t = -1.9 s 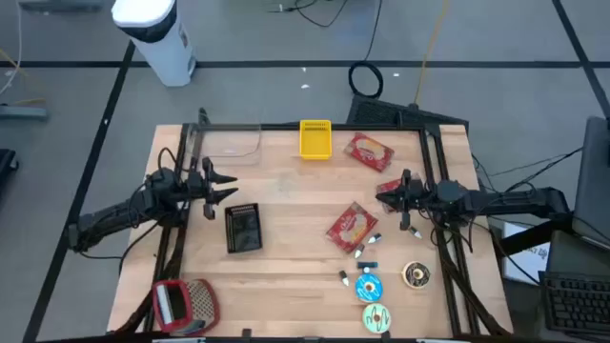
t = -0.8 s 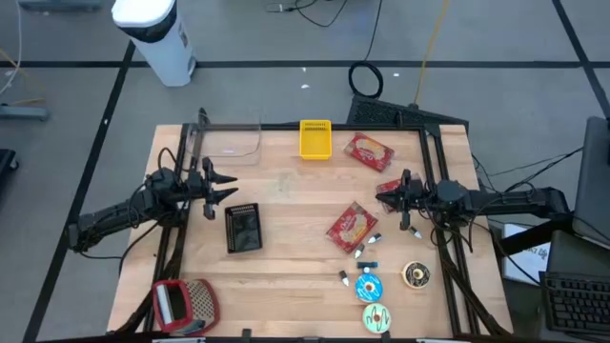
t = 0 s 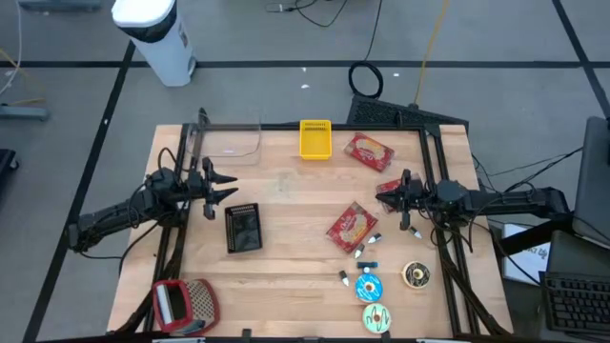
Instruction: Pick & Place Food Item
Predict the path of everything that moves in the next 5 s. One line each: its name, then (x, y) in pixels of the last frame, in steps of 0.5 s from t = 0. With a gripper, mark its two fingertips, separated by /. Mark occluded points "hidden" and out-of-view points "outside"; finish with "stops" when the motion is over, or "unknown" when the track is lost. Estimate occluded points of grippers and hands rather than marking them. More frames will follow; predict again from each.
robot's right gripper: (375, 200)/(375, 200) (375, 200)/(375, 200) (375, 200)/(375, 200) (375, 200)/(375, 199) (378, 193)/(378, 193) (382, 184)/(381, 180) (366, 181)/(375, 171) (407, 177)/(419, 173) (414, 185)/(426, 183) (406, 184)/(417, 182) (407, 185)/(409, 184)

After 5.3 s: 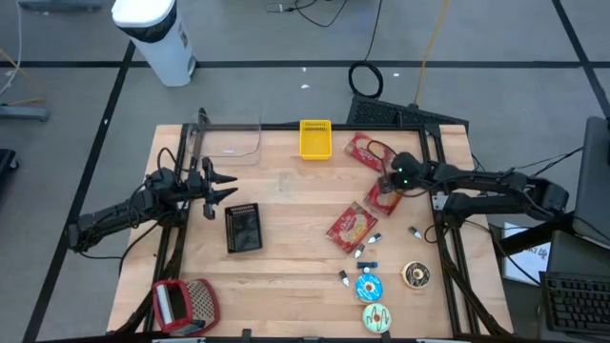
red snack packet: (387, 193) (386, 194) (385, 194) (383, 194) (376, 191) (359, 179) (354, 176) (355, 187) (356, 188) (353, 184) (350, 182)
robot's left gripper: (237, 180)/(238, 189) (237, 180)/(238, 189) (237, 180)/(238, 189) (237, 180)/(238, 189) (237, 180)/(238, 189) (237, 180)/(238, 189) (237, 180)/(238, 189) (236, 179)/(237, 188) (227, 167)/(227, 175) (241, 159)/(241, 171) (291, 158)/(293, 178)
robot's right gripper: (386, 178)/(388, 178) (382, 177)/(389, 175) (400, 182)/(411, 181) (393, 184)/(402, 183) (393, 181)/(393, 181) (373, 164)/(373, 164) (374, 170)/(374, 170) (375, 170)/(375, 170) (375, 169)/(375, 169) (368, 163)/(368, 163) (360, 163)/(360, 163)

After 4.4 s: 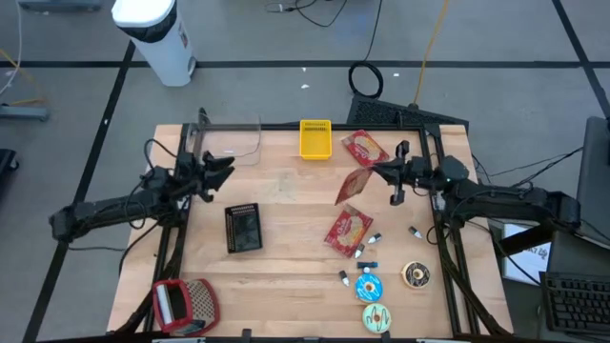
red snack packet: (354, 185) (350, 183) (347, 180) (344, 178) (344, 179) (343, 180) (337, 182) (330, 185) (325, 186) (323, 180) (321, 174)
robot's left gripper: (236, 159)/(236, 168) (280, 158)/(281, 177) (328, 164)/(330, 184) (349, 161)/(352, 181) (346, 161)/(349, 173) (345, 166)/(347, 173) (334, 158)/(336, 168) (327, 162)/(331, 180) (322, 169)/(325, 185) (324, 171)/(326, 182) (326, 176)/(326, 176)
robot's right gripper: (371, 164)/(371, 164) (361, 163)/(361, 163) (360, 163)/(360, 163) (360, 163)/(360, 163) (359, 163)/(359, 163) (359, 164)/(359, 164) (358, 162)/(358, 162) (341, 170)/(341, 170) (337, 174)/(337, 174) stops

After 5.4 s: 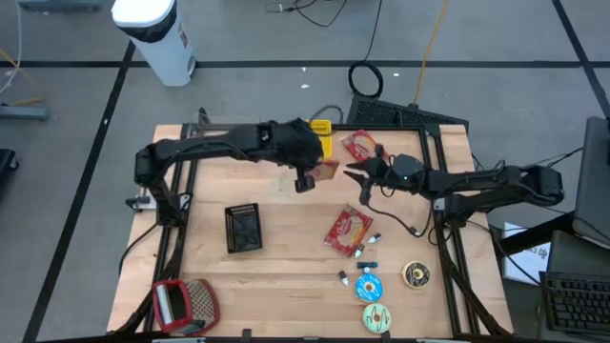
red snack packet: (319, 170) (270, 136) (220, 103) (222, 115) (236, 131) (247, 136) (246, 140) (245, 143) (244, 146) (240, 149) (239, 150)
robot's left gripper: (318, 162)/(318, 162) (284, 138)/(284, 138) (219, 103)/(219, 103) (217, 116)/(217, 116) (228, 128)/(228, 128) (241, 134)/(241, 134) (242, 136)/(243, 136) (230, 142)/(235, 142) (219, 141)/(232, 143) (197, 147)/(211, 147) (210, 134)/(223, 135)
robot's right gripper: (344, 170)/(346, 165) (349, 170)/(353, 158) (349, 169)/(353, 159) (349, 169)/(353, 159) (350, 167)/(354, 157) (350, 167)/(354, 157) (350, 167)/(354, 157) (350, 167)/(354, 157) (350, 167)/(354, 158) (350, 167)/(354, 158) (354, 164)/(360, 155)

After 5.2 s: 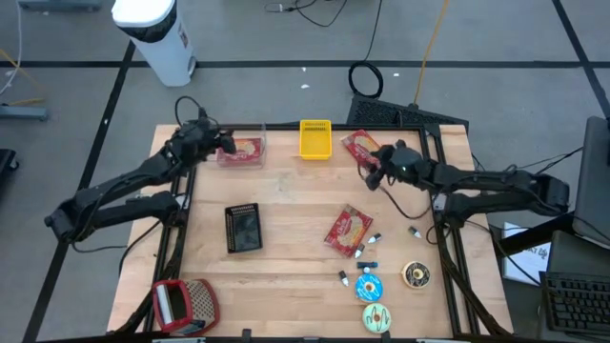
red snack packet: (365, 150) (365, 150) (360, 151) (361, 151) (360, 152) (359, 156) (358, 161) (354, 170) (354, 177) stops
robot's left gripper: (222, 128)/(234, 130) (236, 133)/(247, 137) (244, 139)/(255, 143) (247, 138)/(258, 142) (251, 139)/(261, 143) (263, 141)/(271, 146) (284, 159)/(288, 162) (307, 164)/(310, 168) (333, 169)/(335, 173) (336, 173)/(338, 179) (337, 174)/(337, 180)
robot's right gripper: (363, 159)/(370, 152) (380, 156)/(388, 154) (374, 159)/(382, 156) (380, 162)/(381, 162) (376, 151)/(376, 151) (375, 148)/(375, 148) (372, 151)/(372, 151) (370, 161)/(370, 161) (371, 166)/(371, 166) (371, 165)/(371, 165) (373, 156)/(373, 156)

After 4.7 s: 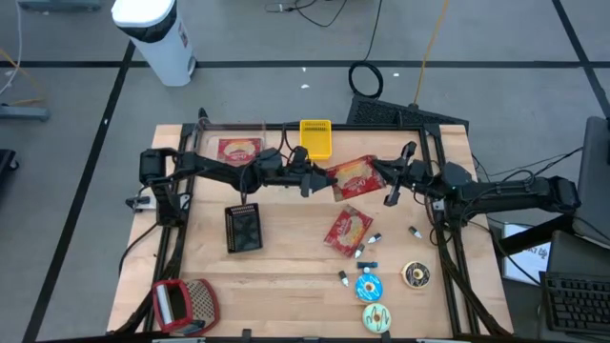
red snack packet: (356, 177) (356, 172) (356, 172) (356, 172) (357, 174) (350, 170) (310, 151) (271, 131) (248, 133) (230, 142) (246, 150)
robot's left gripper: (337, 175)/(337, 180) (337, 172)/(337, 177) (336, 168)/(337, 174) (337, 170)/(337, 177) (337, 174)/(337, 176) (333, 171)/(333, 171) (300, 148)/(300, 148) (251, 124)/(251, 124) (230, 130)/(230, 130) (220, 141)/(220, 141) (232, 146)/(232, 146)
robot's right gripper: (371, 161)/(371, 161) (374, 155)/(374, 155) (374, 153)/(374, 153) (374, 153)/(374, 153) (374, 153)/(374, 153) (373, 155)/(374, 154) (372, 157)/(378, 148) stops

